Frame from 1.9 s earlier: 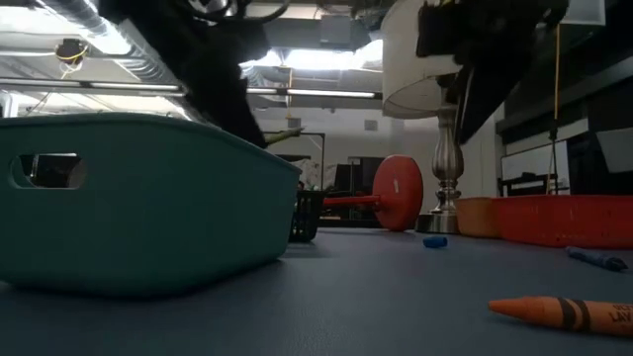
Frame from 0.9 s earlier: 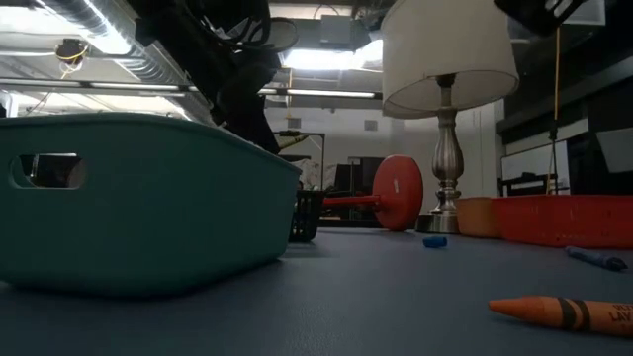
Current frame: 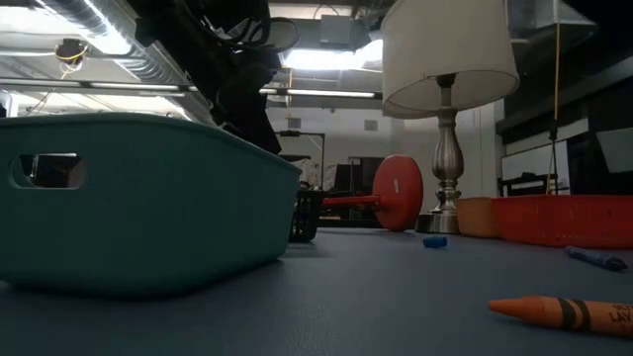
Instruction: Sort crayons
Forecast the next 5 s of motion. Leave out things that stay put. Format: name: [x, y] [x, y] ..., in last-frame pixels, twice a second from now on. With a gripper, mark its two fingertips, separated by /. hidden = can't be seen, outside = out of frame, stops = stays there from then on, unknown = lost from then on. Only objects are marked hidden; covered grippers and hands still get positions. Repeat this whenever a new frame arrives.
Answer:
orange crayon: [615, 317] [615, 317] [618, 318] [618, 319] [609, 316] [590, 308] [534, 218] [478, 129] [494, 146] [507, 165] [507, 184]
robot's left gripper: [273, 150]/[278, 149] [274, 150]/[278, 149] [274, 150]/[278, 149] [272, 151]/[277, 150] [273, 149]/[277, 149] [250, 117]/[252, 115] [197, 119]/[194, 114] [169, 125]/[163, 119] [177, 125]/[175, 119] [182, 124]/[180, 119] [192, 136]/[192, 134]
robot's right gripper: outside outside/[608, 128] outside/[608, 261] outside/[610, 306] [623, 308]/[600, 301] [594, 295]/[581, 291] [535, 219]/[530, 218] [494, 121]/[492, 121] [502, 113]/[502, 112] [516, 156]/[516, 155] [515, 174]/[515, 172]

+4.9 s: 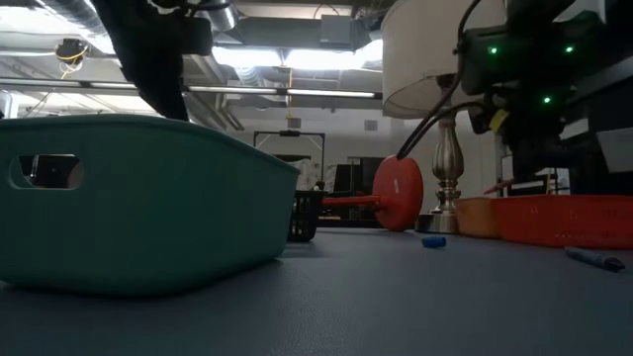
robot's left gripper: [187, 132]/[188, 129] [196, 171]/[192, 174] [186, 208]/[176, 210] [178, 230]/[165, 231] [169, 233]/[166, 233] [165, 233]/[165, 234] [162, 225]/[162, 225] [136, 218]/[135, 217] [137, 200]/[136, 199] [263, 146]/[263, 145] [283, 150]/[283, 150]
robot's right gripper: [516, 173]/[516, 172] [515, 174]/[515, 172] [516, 178]/[514, 168] [516, 178]/[514, 168] [517, 178]/[515, 168] [521, 167]/[517, 163] [521, 166]/[517, 165] [487, 156]/[485, 160] [445, 140]/[444, 147] [433, 145]/[433, 152] [471, 130]/[460, 139]

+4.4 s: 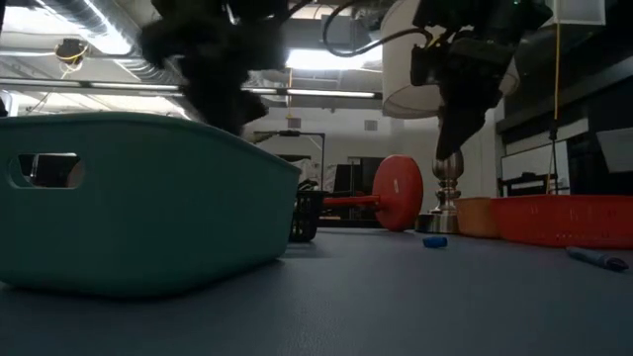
robot's left gripper: [235, 150]/[234, 150] [284, 149]/[284, 149] stops
robot's right gripper: [438, 143]/[438, 150] [459, 133]/[451, 142] [539, 135]/[512, 145] [606, 203]/[556, 201] [628, 245]/[573, 238] [599, 242]/[563, 235] [599, 231]/[569, 227] [559, 193]/[536, 189] [554, 213]/[534, 211] [567, 231]/[544, 229] [573, 233]/[549, 231]

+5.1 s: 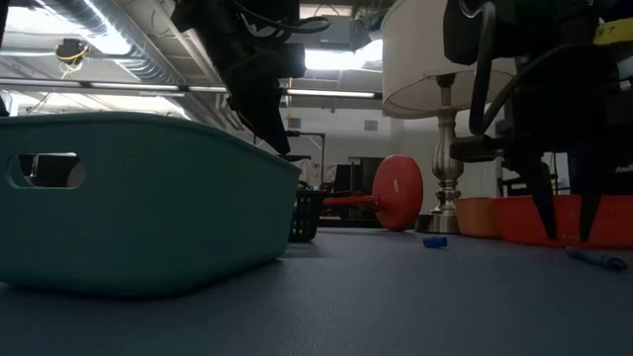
dark blue crayon: [596, 259] [592, 259] [587, 259] [581, 259] [555, 241] [537, 187] [548, 149] [547, 157] [546, 165] [546, 172] hidden
robot's left gripper: [284, 152]/[286, 150] [284, 152]/[286, 150] [284, 152]/[286, 150] [284, 152]/[286, 150] [253, 140]/[253, 138] [209, 116]/[203, 110] [176, 101]/[168, 91] [124, 117]/[116, 109] [102, 188]/[94, 184] [95, 218]/[88, 216] [109, 216]/[104, 215]
robot's right gripper: [575, 233]/[551, 232] [577, 241]/[552, 239] [584, 252]/[558, 250] [573, 252]/[565, 251] [561, 242]/[554, 242] [537, 184]/[530, 184] [541, 128]/[535, 128] [571, 163]/[566, 162] [564, 170]/[560, 168] stops

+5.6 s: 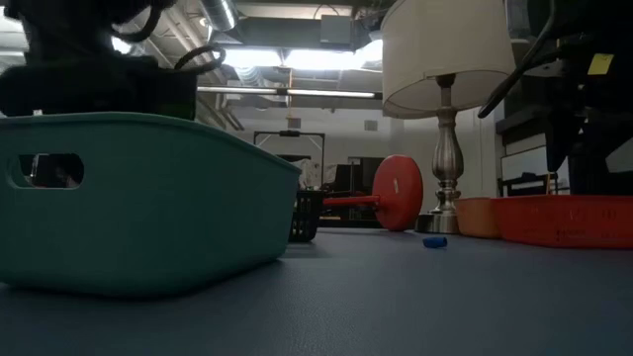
tan crayon: hidden hidden hidden hidden [196, 97] [212, 130] hidden hidden hidden hidden hidden
robot's left gripper: [136, 228]/[133, 228] [123, 249]/[122, 250] [126, 250]/[126, 250] [155, 179]/[155, 178] [234, 97]/[234, 95] [231, 136]/[232, 133] [244, 148]/[247, 130] [245, 121]/[246, 103] [190, 124]/[190, 115] [162, 147]/[158, 142] [148, 189]/[142, 186]
robot's right gripper: [572, 173]/[552, 165] [572, 173]/[551, 165] [528, 136]/[512, 131] [407, 43]/[404, 51] [356, 50]/[356, 58] [339, 49]/[340, 57] [337, 42]/[339, 51] outside/[377, 1] [422, 24]/[418, 33] [452, 65]/[448, 73] [477, 77]/[471, 85]

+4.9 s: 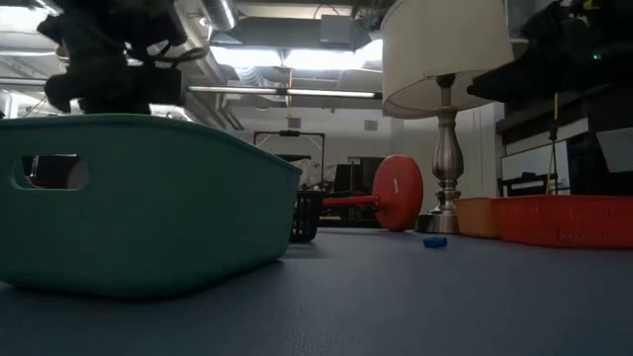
robot's left gripper: [147, 182]/[141, 179] [167, 192]/[161, 188] [167, 193]/[159, 190] [140, 226]/[126, 226] [137, 226]/[124, 225] [131, 228]/[118, 226] [135, 226]/[122, 224] [124, 223]/[112, 221] [109, 227]/[98, 226] [102, 241]/[90, 241] [119, 238]/[117, 238]
robot's right gripper: [473, 74]/[468, 82] [481, 83]/[475, 91] [480, 123]/[476, 129] [481, 141]/[478, 145] [480, 135]/[477, 140] [490, 118]/[483, 125] [500, 88]/[491, 97] stops

